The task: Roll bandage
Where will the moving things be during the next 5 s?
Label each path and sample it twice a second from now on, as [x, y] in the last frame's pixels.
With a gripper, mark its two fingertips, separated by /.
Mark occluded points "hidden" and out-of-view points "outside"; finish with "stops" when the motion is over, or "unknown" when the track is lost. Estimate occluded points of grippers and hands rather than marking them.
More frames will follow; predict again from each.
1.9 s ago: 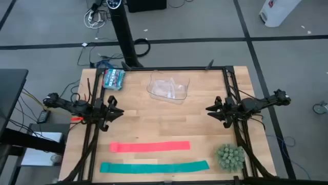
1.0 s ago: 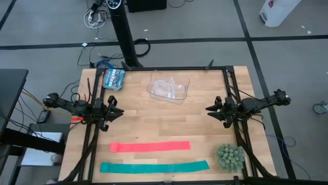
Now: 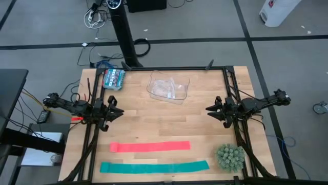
robot's left gripper: [124, 112]/[123, 114] [124, 112]/[124, 114] [124, 112]/[123, 114] [124, 112]/[123, 114] [124, 112]/[124, 114] [124, 112]/[124, 114] [124, 112]/[123, 114] [124, 111]/[124, 113] [126, 107]/[126, 110] [136, 121]/[135, 124] [129, 136]/[128, 139]
robot's right gripper: [207, 113]/[206, 109] [207, 113]/[206, 109] [207, 113]/[206, 109] [207, 113]/[206, 109] [207, 113]/[206, 109] [207, 112]/[206, 108] [206, 112]/[205, 107] [199, 114]/[198, 109] [188, 117]/[187, 112] [181, 119]/[181, 113] [168, 126]/[168, 120]

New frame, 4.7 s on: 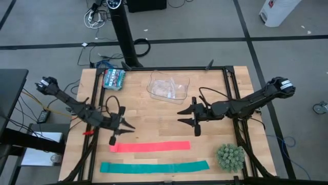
pink bandage: [150, 147] [150, 147] [150, 147] [150, 147] [150, 147] [150, 147] [152, 145] [156, 142] [162, 141] stops
robot's left gripper: [135, 129]/[134, 132] [124, 140]/[123, 143] [117, 142]/[117, 144] [121, 138]/[121, 141] [124, 137]/[124, 140] [126, 139]/[126, 141] [126, 138]/[126, 141] [126, 138]/[126, 141] [126, 139]/[126, 141] stops
robot's right gripper: [177, 120]/[177, 114] [161, 131]/[161, 125] [156, 139]/[155, 134] [160, 142]/[159, 137] [163, 144]/[162, 138] [166, 148]/[165, 143] [172, 145]/[171, 140] [179, 140]/[178, 135] [181, 137]/[180, 132] [162, 140]/[162, 135] [154, 142]/[153, 137]

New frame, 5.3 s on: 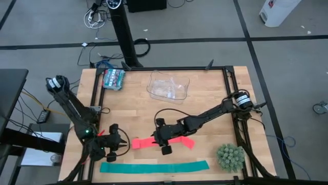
robot's left gripper: [127, 143]/[127, 145] [130, 143]/[130, 146] [130, 144]/[130, 146] [130, 143]/[130, 145] [131, 140]/[131, 143] [133, 139]/[133, 141] [136, 140]/[135, 142] [137, 138]/[137, 141] [138, 139]/[138, 142] [130, 140]/[131, 143] [121, 136]/[121, 138]
robot's right gripper: [152, 142]/[151, 136] [166, 141]/[165, 136] [176, 140]/[176, 135] [179, 140]/[179, 135] [179, 140]/[179, 135] [179, 141]/[179, 135] [179, 141]/[179, 136] [177, 140]/[177, 135] [175, 136]/[175, 131] [160, 141]/[159, 135] [153, 141]/[152, 135]

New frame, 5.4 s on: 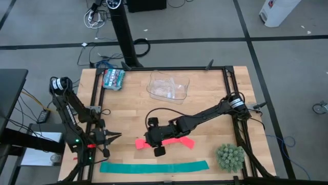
pink bandage: [165, 142] [165, 142] [165, 142] [165, 141] [165, 141] [165, 140] [165, 140] [165, 138] [169, 134] [173, 127] [173, 118]
robot's left gripper: [122, 134]/[122, 135] [122, 136]/[122, 137] [123, 136]/[123, 137] [123, 136]/[123, 137] [122, 137]/[123, 138] [122, 137]/[123, 138] [122, 137]/[123, 138] [123, 136]/[123, 138] [127, 127]/[127, 128] [141, 120]/[142, 121] [150, 105]/[150, 107]
robot's right gripper: [146, 142]/[145, 136] [141, 148]/[138, 142] [140, 151]/[137, 141] [140, 150]/[136, 142] [141, 147]/[137, 140] [140, 142]/[138, 136] [140, 140]/[139, 138] [140, 136]/[140, 136] [150, 126]/[150, 126] [165, 115]/[165, 115] [169, 103]/[169, 103]

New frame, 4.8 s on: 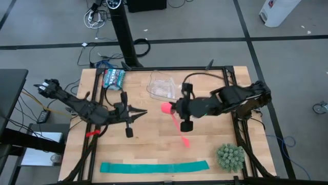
pink bandage: [175, 122] [171, 112] [177, 120] [182, 121] [181, 114] [176, 103] [171, 91] [171, 86] [168, 83] [166, 86] [165, 89]
robot's left gripper: [147, 110]/[147, 111] [155, 104]/[154, 106] [162, 112]/[162, 113] [161, 113]/[161, 114] [163, 103]/[163, 104] [162, 92]/[163, 97] [167, 84]/[168, 92] [169, 84]/[170, 91] [169, 87]/[169, 87] [168, 84]/[168, 84] [168, 80]/[168, 80]
robot's right gripper: [170, 107]/[170, 107] [173, 102]/[173, 102] [177, 107]/[177, 107] [186, 111]/[186, 111] [188, 97]/[188, 97] [182, 84]/[182, 84] [176, 75]/[176, 75] [175, 71]/[175, 71] [175, 67]/[175, 67] [174, 73]/[174, 73] [169, 90]/[169, 90]

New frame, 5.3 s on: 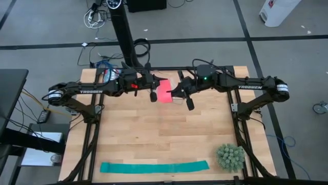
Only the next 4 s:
pink bandage: [165, 91] [164, 93] [163, 95] [165, 98] [166, 101] [166, 102] [166, 102] [166, 104] [164, 107]
robot's left gripper: [167, 80]/[167, 80] [167, 84]/[167, 84] [165, 78]/[167, 84] [166, 78]/[168, 87] [168, 84]/[169, 93] [168, 84]/[169, 92] [168, 85]/[168, 94] [169, 90]/[168, 99] [169, 93]/[169, 102]
robot's right gripper: [167, 96]/[167, 96] [167, 98]/[167, 98] [168, 96]/[168, 96] [167, 102]/[167, 102] [168, 106]/[168, 106] [169, 104]/[169, 104] [170, 102]/[170, 102] [170, 103]/[170, 103] [168, 103]/[168, 103]

